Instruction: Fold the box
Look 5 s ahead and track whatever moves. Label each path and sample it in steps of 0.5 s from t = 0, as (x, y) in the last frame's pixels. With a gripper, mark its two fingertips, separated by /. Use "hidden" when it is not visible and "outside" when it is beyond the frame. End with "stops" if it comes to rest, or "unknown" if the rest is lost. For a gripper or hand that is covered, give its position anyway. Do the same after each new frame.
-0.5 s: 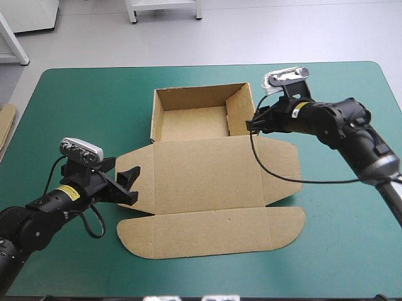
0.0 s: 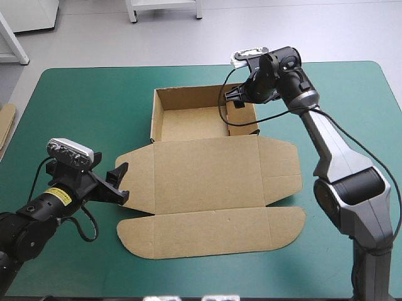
brown cardboard box: (208, 172) (208, 172) (208, 172) (211, 174) (232, 167) (274, 158) (321, 158) (345, 159) (350, 159) stops
right gripper: (225, 97)/(239, 106) (226, 102)/(241, 111) (227, 108)/(243, 117) (227, 109)/(244, 115) (249, 101)/(266, 107) (301, 96)/(318, 106) (364, 99)/(380, 110) outside outside outside outside

